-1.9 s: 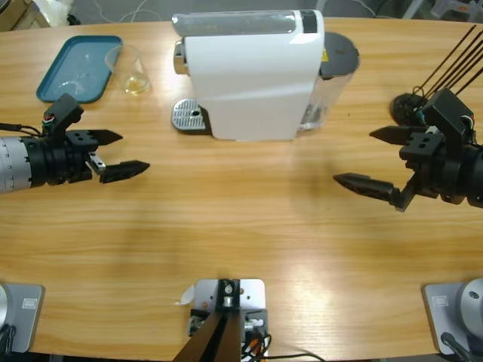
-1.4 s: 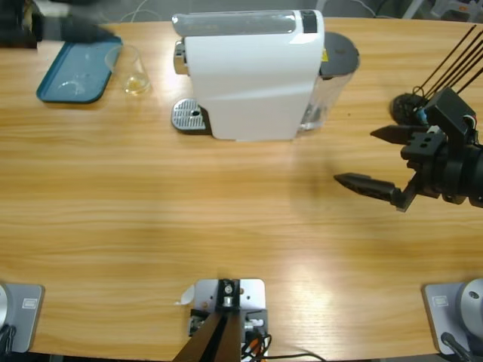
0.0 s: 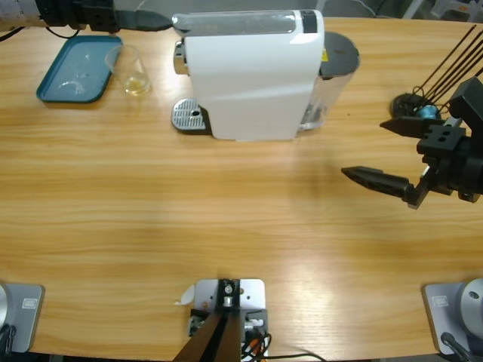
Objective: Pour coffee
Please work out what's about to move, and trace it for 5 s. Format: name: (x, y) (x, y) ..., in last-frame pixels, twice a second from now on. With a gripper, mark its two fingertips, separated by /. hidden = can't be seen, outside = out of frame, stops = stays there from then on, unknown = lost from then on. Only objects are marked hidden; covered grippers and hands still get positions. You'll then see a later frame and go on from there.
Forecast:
silver coffee machine lever: (234, 23) (234, 23) (235, 23) (261, 15) (287, 6) stops
robot's left gripper: (157, 10)/outside (165, 11)/(165, 11) (166, 9)/(166, 9) outside outside outside outside/(54, 4) (17, 53)/(62, 69) (40, 75)/(80, 91) stops
robot's right gripper: (365, 171)/(398, 129) (365, 170)/(397, 130) (366, 170)/(397, 131) (366, 170)/(397, 131) (366, 170)/(397, 131) (367, 168)/(398, 129) (366, 169)/(400, 128) (465, 77)/outside (449, 100)/outside (428, 109)/(459, 111) (430, 114)/(461, 117)

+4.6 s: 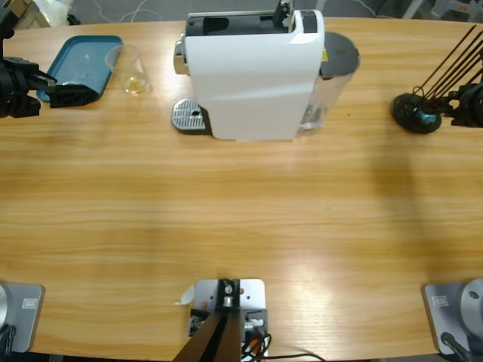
robot's right gripper: (430, 110)/(461, 112) (429, 114)/(459, 117) (432, 119)/(441, 120) (436, 119)/(436, 119) (453, 111)/(453, 111) (458, 79)/outside (442, 104)/(476, 107) (423, 118)/(454, 120) (421, 119)/(452, 120) (418, 119)/(449, 121) (424, 118)/(451, 120)

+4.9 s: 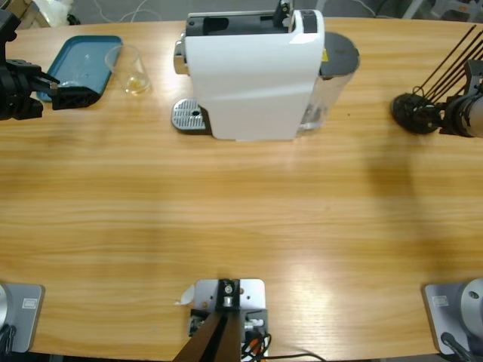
blue coffee capsule: (426, 114) (426, 114) hidden hidden (438, 102) (464, 72) hidden hidden hidden hidden hidden
robot's right gripper: (422, 118)/(453, 120) (429, 117)/(445, 118) (428, 121)/(439, 122) (434, 121)/(434, 121) (452, 108)/(452, 108) (473, 83)/(473, 83) outside outside outside outside outside

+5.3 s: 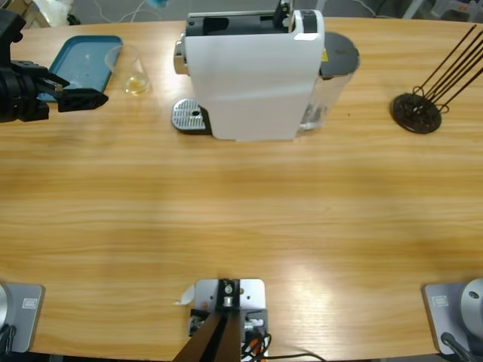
blue coffee capsule: (158, 1) (169, 5) (184, 7) (191, 10) (196, 14) (196, 6) (198, 11) (199, 19) stops
robot's left gripper: (53, 80)/(90, 97) (56, 82)/(93, 98) (58, 83)/(95, 99) (57, 83)/(98, 101) (58, 85)/(102, 104) (58, 84)/(102, 103) (58, 85)/(102, 104) stops
robot's right gripper: outside outside outside outside (214, 1)/(214, 1) outside (216, 1)/(216, 1) (214, 18)/(220, 2) (214, 36)/outside outside outside

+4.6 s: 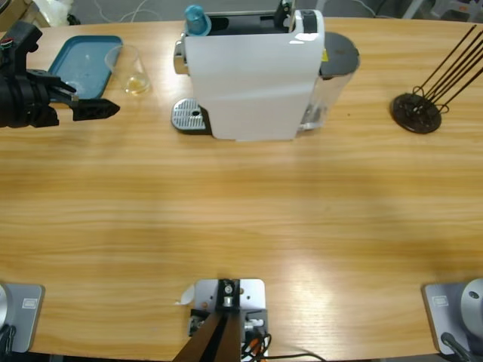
robot's left gripper: (60, 88)/(103, 107) (60, 88)/(103, 107) (61, 88)/(103, 108) (62, 88)/(104, 108) (62, 89)/(104, 108) (63, 91)/(105, 111) (63, 91)/(105, 111) (67, 94)/(108, 115) stops
robot's right gripper: outside outside (176, 13)/outside (189, 4)/outside (196, 6)/outside outside outside outside outside outside outside

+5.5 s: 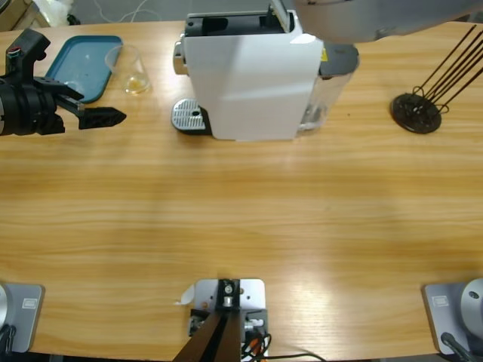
silver coffee machine lever: (276, 5) hidden hidden hidden hidden hidden hidden hidden (234, 23) stops
robot's left gripper: (69, 94)/(110, 115) (71, 96)/(111, 117) (71, 96)/(112, 117) (73, 98)/(113, 119) (73, 98)/(113, 119) (73, 98)/(113, 119) (74, 99)/(114, 120) stops
robot's right gripper: outside outside outside outside outside (210, 6)/(210, 6) (208, 10)/(208, 10) (203, 27)/(203, 27) (188, 65)/(188, 65) outside outside

